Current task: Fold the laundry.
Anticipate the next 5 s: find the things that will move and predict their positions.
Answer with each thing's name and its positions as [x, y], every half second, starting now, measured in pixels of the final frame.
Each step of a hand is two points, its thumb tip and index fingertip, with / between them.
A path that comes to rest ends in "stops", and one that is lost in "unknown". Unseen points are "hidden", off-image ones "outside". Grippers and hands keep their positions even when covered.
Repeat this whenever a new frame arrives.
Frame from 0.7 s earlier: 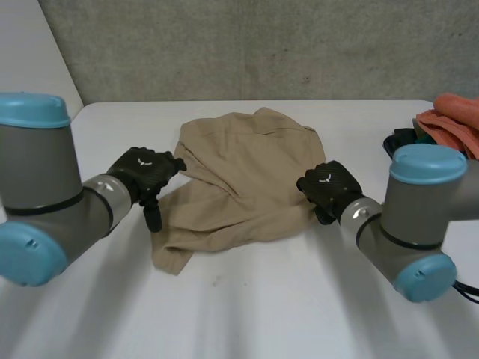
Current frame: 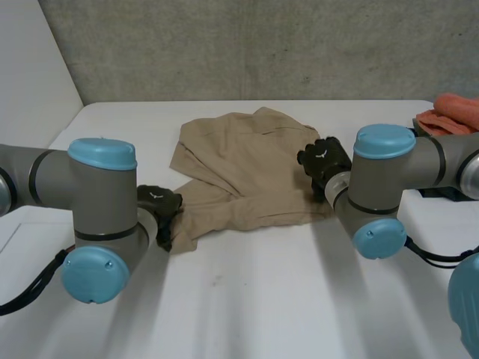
khaki shorts: [246, 176] [246, 175] [245, 174] [242, 166] [261, 193] [262, 196] [258, 191] [260, 212] [265, 239] [263, 241] [261, 244]
left gloved robot hand: [166, 248]/[178, 212] [162, 231]/[173, 204] [159, 217]/[169, 197] [156, 203]/[164, 186] [147, 200]/[155, 184] [145, 214]/[155, 198] [145, 231]/[158, 215] [138, 286]/[156, 268] [155, 227]/[173, 199] [175, 202]/[189, 179] [182, 203]/[194, 189]
right gloved robot hand: [319, 197]/[306, 171] [328, 215]/[314, 188] [331, 227]/[317, 200] [329, 191]/[318, 173] [362, 198]/[348, 187] [363, 208]/[349, 198] [354, 216]/[340, 206] [369, 252]/[352, 241] [375, 284]/[353, 268] [370, 288]/[347, 271] [369, 292]/[346, 275]

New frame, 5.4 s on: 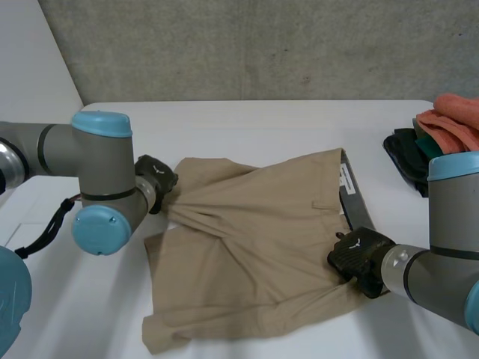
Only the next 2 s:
khaki shorts: [256, 249] [254, 252] [251, 249] [249, 246] [247, 242]
left gloved robot hand: [156, 211]/[169, 193] [157, 212]/[173, 188] [158, 230]/[176, 195] [159, 248]/[180, 203] [159, 266]/[183, 211]
right gloved robot hand: [367, 292]/[347, 277] [367, 294]/[347, 280] [359, 277]/[340, 262] [351, 260]/[332, 244] [342, 242]/[324, 226]

